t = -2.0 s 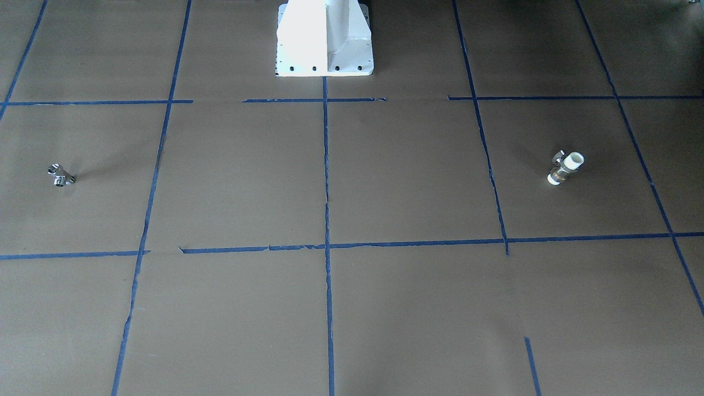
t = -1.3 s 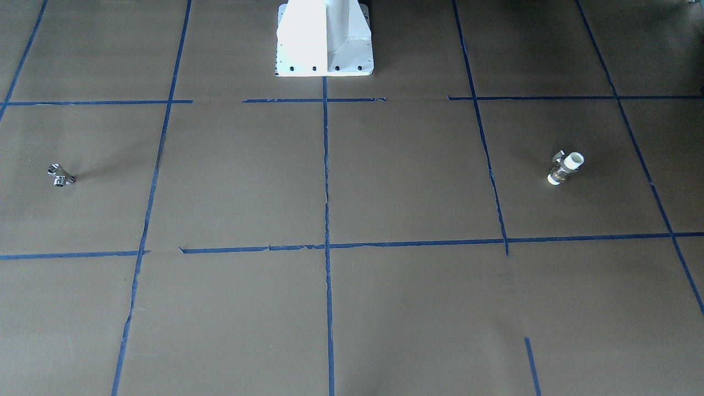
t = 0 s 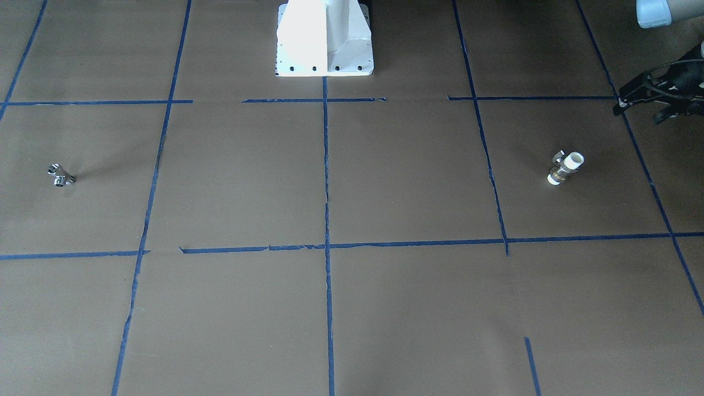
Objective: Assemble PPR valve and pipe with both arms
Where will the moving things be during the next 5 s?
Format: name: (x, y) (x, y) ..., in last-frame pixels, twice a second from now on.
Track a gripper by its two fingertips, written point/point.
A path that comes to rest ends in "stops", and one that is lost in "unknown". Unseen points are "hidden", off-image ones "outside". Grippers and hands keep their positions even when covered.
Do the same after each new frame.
white PPR valve: (565, 167) (565, 167) (565, 167) (565, 168) (565, 169) (544, 169) (477, 166) (396, 170) (335, 171) (323, 164) (323, 164)
robot's left gripper: (655, 120)/(617, 112) (610, 147)/(572, 144) (595, 160)/(558, 158) (587, 160)/(552, 158) (575, 161)/(561, 160) (572, 161)/(558, 160) (491, 160)/(477, 158) (388, 156)/(373, 154) (340, 162)/(325, 160) (331, 157)/(316, 155) (331, 155)/(316, 154)

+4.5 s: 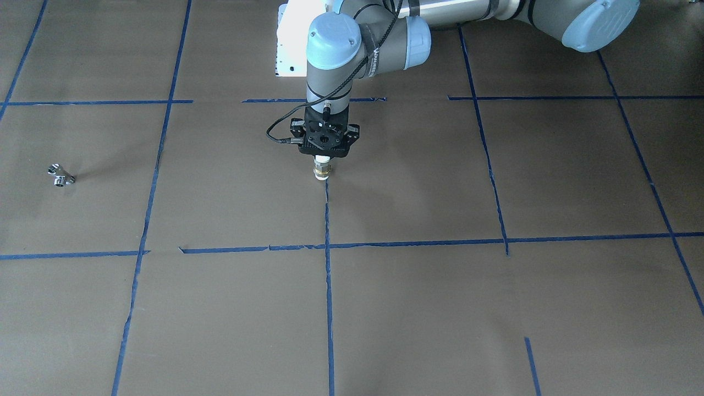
robot's left gripper: (331, 156)/(316, 155) (331, 155)/(316, 154) (334, 155)/(319, 154) (335, 155)/(320, 154) (339, 155)/(314, 153) (353, 143)/(314, 138) (397, 131)/(357, 125) (410, 125)/(370, 119) stops
robot's right gripper: outside outside outside outside outside outside (31, 148)/outside (61, 162)/(20, 166) (79, 161)/(39, 166) (83, 167)/(43, 172) (78, 171)/(49, 174)

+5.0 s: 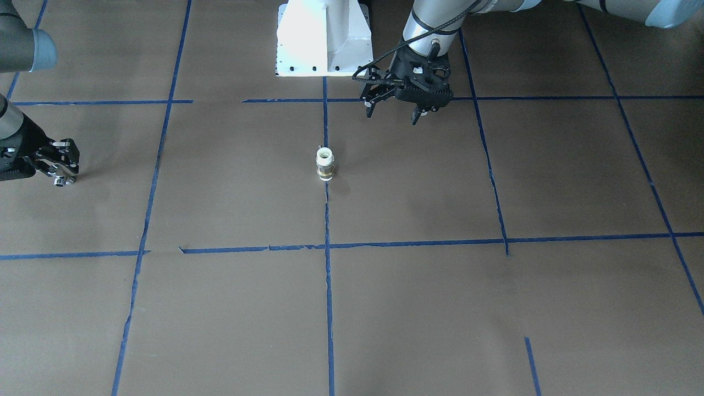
small chrome pipe fitting: (60, 175) (86, 171) (112, 167) (162, 160) (225, 150) (289, 141) (314, 140) (317, 143) (320, 146) stops
robot's left gripper: (410, 123)/(370, 117) (410, 123)/(370, 117) (411, 123)/(370, 117) (425, 123)/(385, 118) (431, 127)/(392, 123) (437, 133)/(399, 131) stops
robot's right gripper: (77, 171)/(50, 175) (71, 173)/(59, 174) (99, 165)/(87, 166) (204, 153)/(194, 153) (297, 129)/(286, 128) (322, 133)/(311, 131) (323, 138)/(313, 136) (329, 142)/(318, 140) stops

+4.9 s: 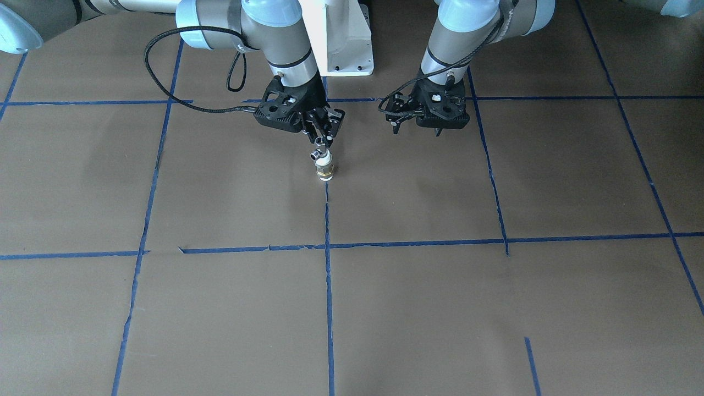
robot's left gripper: (434, 135)/(396, 133) (434, 135)/(397, 133) (435, 132)/(397, 129) (467, 128)/(429, 124) (540, 130)/(501, 120) (640, 125)/(597, 111) (700, 96)/(658, 88) (700, 94)/(662, 88) outside/(678, 86) outside/(698, 82) outside/(699, 84)
robot's right gripper: (330, 145)/(317, 142) (338, 146)/(313, 140) (328, 126)/(292, 121) (229, 121)/(194, 113) (95, 126)/(52, 121) outside outside outside outside outside outside

